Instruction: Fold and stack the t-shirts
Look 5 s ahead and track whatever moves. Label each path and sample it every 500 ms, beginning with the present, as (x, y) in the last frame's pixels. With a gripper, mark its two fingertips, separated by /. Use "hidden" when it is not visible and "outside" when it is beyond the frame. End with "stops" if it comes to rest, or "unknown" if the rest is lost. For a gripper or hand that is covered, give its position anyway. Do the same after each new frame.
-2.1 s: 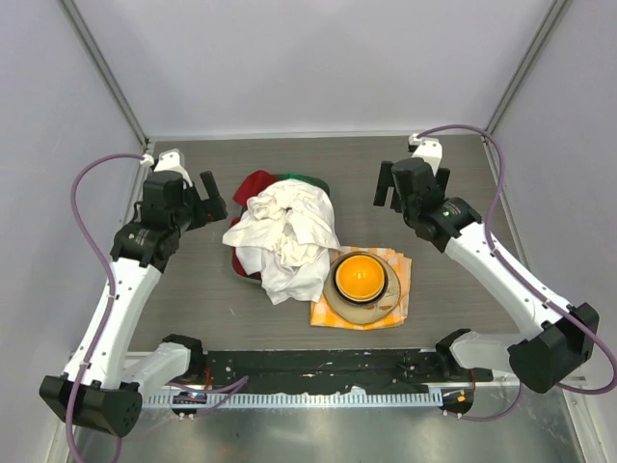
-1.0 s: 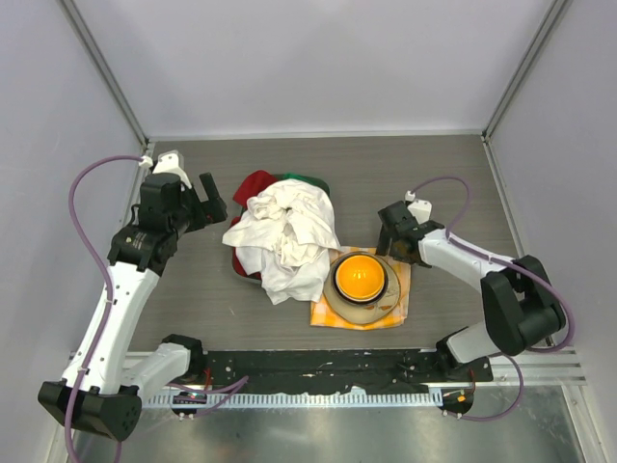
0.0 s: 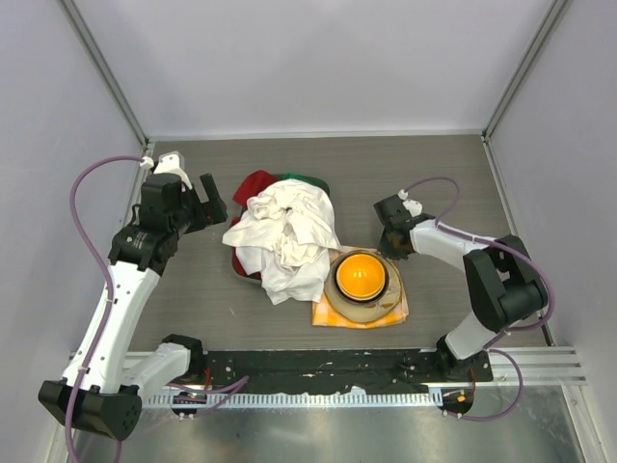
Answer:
orange bowl: (361, 276) (394, 231) (420, 198) (445, 167) (446, 165) (447, 164) hidden (447, 162) (450, 159) (455, 154) (459, 148)
black bowl: (361, 278) (393, 235) (419, 202) (444, 172) (445, 170) (446, 169) hidden (446, 167) (449, 164) (453, 159) (458, 154)
beige plate: (362, 287) (396, 243) (420, 211) (443, 180) (445, 178) (445, 177) (445, 177) (445, 176) (448, 172) (452, 167) (457, 162)
orange checkered cloth: (361, 287) (394, 246) (417, 213) (438, 181) (440, 179) (442, 178) (442, 178) (442, 177) (445, 174) (450, 169) (455, 164)
grey-green plastic bin: (281, 230) (297, 215) (303, 208) (307, 203) stops
red t-shirt: (262, 224) (278, 217) (286, 213) (292, 210) stops
green t-shirt: (303, 185) (288, 173) (282, 171) stops
plain white t-shirt: (284, 258) (321, 239) (332, 225) (339, 213) stops
cream t-shirt with robot arm print: (283, 223) (307, 204) (313, 197) (316, 192) stops
robot's left gripper: (189, 215)/(224, 205) (189, 217)/(225, 207) (188, 218)/(223, 207) (186, 219)/(222, 207) (184, 219)/(219, 207) (181, 219)/(217, 207) (184, 221)/(219, 209) (188, 223)/(223, 211) (185, 224)/(220, 212) (188, 225)/(223, 213) (228, 237)/(258, 226)
robot's right gripper: (389, 255)/(389, 255) (411, 215)/(412, 216) (442, 187)/(442, 187) (470, 170)/(471, 171) (473, 145)/(487, 166) (463, 124)/(491, 139) (430, 150)/(461, 164) (423, 221)/(452, 232) (432, 203)/(458, 218) (435, 188)/(460, 202) (363, 171)/(396, 178)

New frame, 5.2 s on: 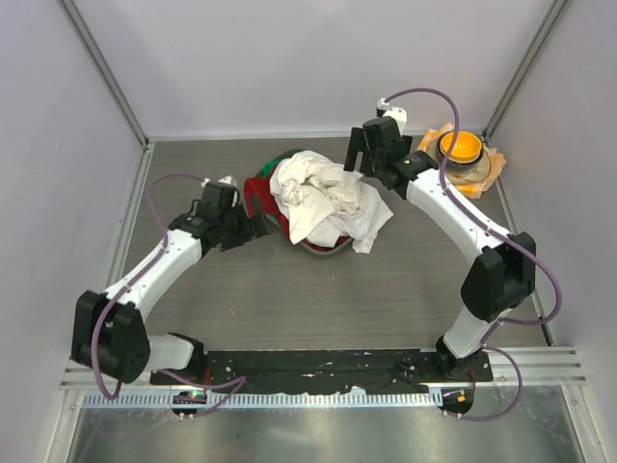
grey-green plastic bin: (308, 203) (309, 201) (305, 202) (286, 203) (261, 201) (236, 199) (214, 195) (195, 188) (188, 182) (216, 179) (221, 178)
red t-shirt: (292, 210) (296, 210) (293, 209) (273, 207) (248, 203) (222, 197) (200, 193) (182, 188) (178, 183) (196, 189) (196, 192)
green t-shirt: (278, 170) (280, 168) (281, 165) (266, 164) (242, 163) (223, 163) (205, 161) (184, 157) (176, 154) (191, 156) (190, 160)
plain white t-shirt: (339, 212) (340, 212) (336, 217) (317, 224) (293, 219) (265, 212) (240, 204) (219, 193) (214, 183) (239, 171) (242, 167)
cream t-shirt with robot arm print: (316, 192) (318, 191) (314, 190) (294, 191) (276, 187) (283, 170) (330, 180) (375, 219) (359, 234) (349, 242) (345, 245)
robot's left gripper: (244, 241)/(273, 230) (258, 227)/(284, 212) (272, 208)/(273, 208) (238, 210)/(240, 209) (224, 211)/(226, 210) (201, 214)/(203, 213) (174, 203)/(176, 202) (155, 205)/(156, 203) (146, 205)/(161, 182) (198, 208)/(217, 184) (265, 192)/(289, 172)
robot's right gripper: (353, 161)/(387, 166) (358, 176)/(393, 178) (354, 182)/(389, 183) (294, 170)/(325, 167) (273, 182)/(277, 181) (286, 157)/(288, 157) (356, 102)/(359, 101) (351, 185)/(353, 185) (347, 203)/(348, 203) (318, 215)/(352, 204) (325, 225)/(360, 215)

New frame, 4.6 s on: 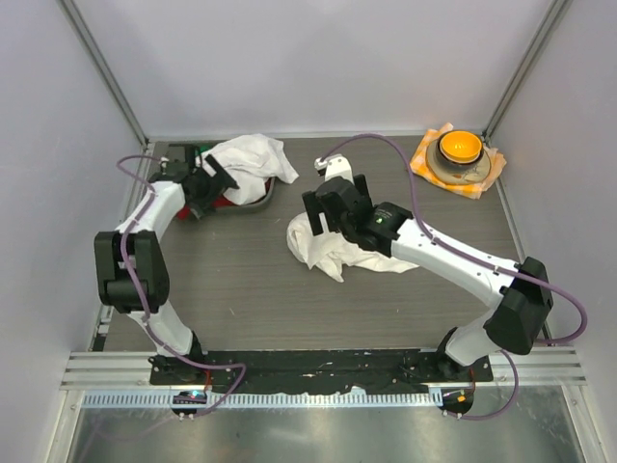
grey-green plastic bin: (225, 178) (220, 178) (215, 178) (197, 178) (179, 179) (171, 179) stops
red t-shirt: (201, 192) (195, 192) (190, 191) (174, 191) (159, 191) (152, 191) stops
green t-shirt: (195, 157) (189, 161) (183, 165) (164, 166) (147, 165) (140, 165) stops
plain white t-shirt: (246, 167) (241, 167) (235, 167) (219, 167) (203, 168) (196, 169) stops
cream t-shirt with robot arm print: (345, 245) (345, 245) (345, 245) (345, 245) (345, 245) (346, 244) (348, 243) (349, 242) (343, 248) (336, 255) (331, 260)
robot's left gripper: (216, 209)/(237, 186) (280, 185)/(304, 167) (285, 176)/(310, 161) (241, 189)/(265, 175) (236, 189)/(263, 173) (248, 249)/(278, 237) (243, 269)/(273, 256) (244, 267)/(273, 253) (235, 259)/(265, 245) (222, 250)/(254, 236) (230, 250)/(261, 237)
robot's right gripper: (318, 216)/(352, 205) (328, 225)/(363, 214) (334, 222)/(369, 213) (332, 225)/(368, 216) (325, 237)/(358, 226) (326, 268)/(357, 257) (297, 274)/(326, 258) (317, 243)/(318, 242) (295, 173)/(296, 172) (419, 141)/(420, 141) (378, 228)/(414, 223)

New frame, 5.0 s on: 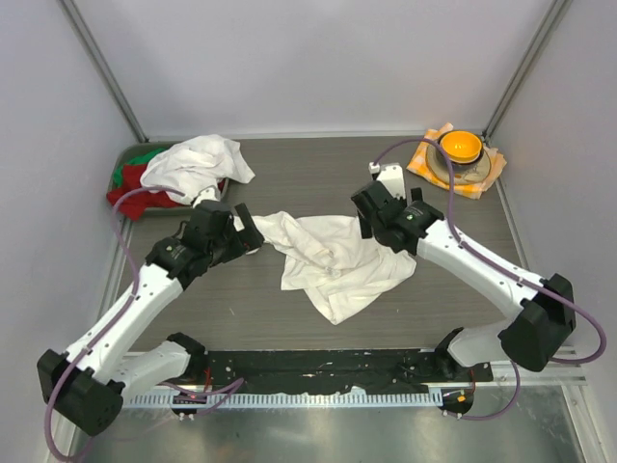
cream t-shirt with robot arm print: (331, 260) (331, 259) (331, 258) (331, 258) (331, 258) (341, 252) (351, 248) (354, 248) (354, 249) (354, 250) (339, 224)
robot's left gripper: (231, 251)/(262, 237) (206, 247)/(233, 224) (202, 271)/(223, 245) (198, 278)/(219, 251) (200, 278)/(222, 252) (233, 275)/(255, 256) (279, 268)/(303, 255) (285, 280)/(301, 273) (283, 282)/(297, 277) (292, 278)/(292, 278) (279, 212)/(280, 212)
robot's right gripper: (375, 226)/(411, 222) (285, 217)/(316, 205) (240, 212)/(265, 199) (223, 237)/(243, 223) (242, 223)/(242, 223) (285, 178)/(285, 177) (358, 141)/(359, 141) (362, 157)/(362, 157) (364, 159)/(365, 159) (366, 163)/(366, 163) (399, 133)/(399, 133)

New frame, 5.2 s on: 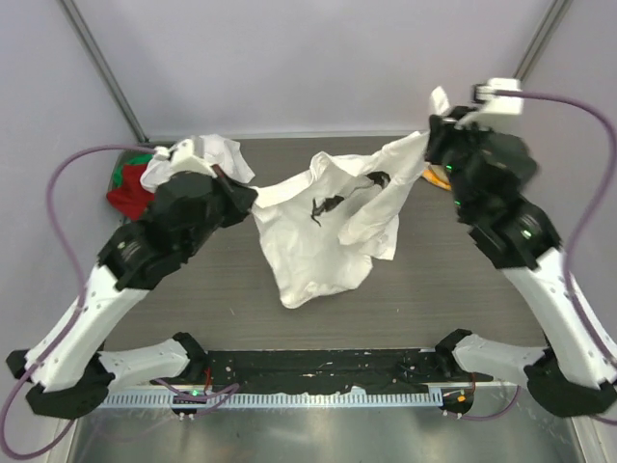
cream t-shirt with robot arm print: (333, 212) (390, 250) (324, 293) (337, 291) (325, 267) (321, 256) stops
robot's left gripper: (255, 192)/(255, 192) (179, 201)/(179, 201) (179, 183)/(179, 183) (249, 220)/(249, 220) (243, 176)/(245, 174) (210, 177)/(237, 156) (189, 230)/(211, 204) (205, 228)/(220, 200) (206, 222)/(219, 195) (211, 242)/(236, 218) (236, 252)/(265, 237)
robot's right gripper: (433, 116)/(434, 116) (548, 145)/(549, 145) (512, 140)/(512, 139) (398, 169)/(399, 169) (393, 135)/(393, 135) (346, 118)/(381, 118) (280, 160)/(310, 148) (304, 187)/(335, 174) (304, 199)/(334, 186) (349, 212)/(383, 210) (367, 217)/(397, 222)

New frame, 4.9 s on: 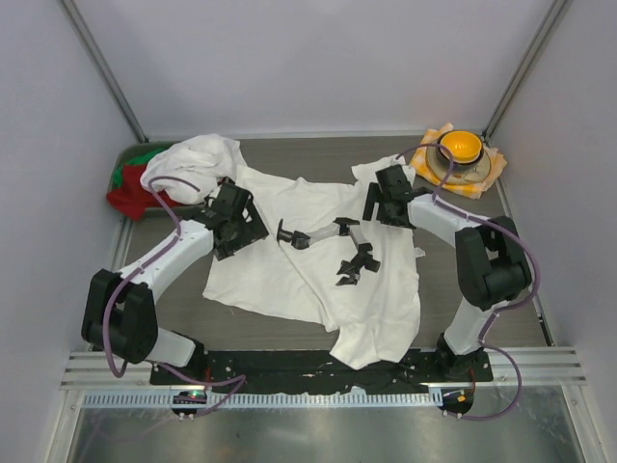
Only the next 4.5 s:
cream t-shirt with robot arm print: (321, 256) (319, 252) (316, 246) (314, 242) stops
robot's left gripper: (233, 252)/(262, 236) (243, 253)/(271, 239) (231, 253)/(256, 235) (228, 258)/(253, 239) (227, 259)/(252, 241) (226, 257)/(252, 239) (227, 255)/(252, 237) (223, 257)/(248, 238) stops
robot's right gripper: (370, 218)/(401, 223) (367, 199)/(395, 206) (334, 188)/(361, 189) (359, 201)/(389, 201) (374, 171)/(402, 177) (359, 144)/(384, 153) (339, 153)/(361, 162) (312, 148)/(333, 156) (297, 159)/(319, 166) (337, 145)/(367, 148)

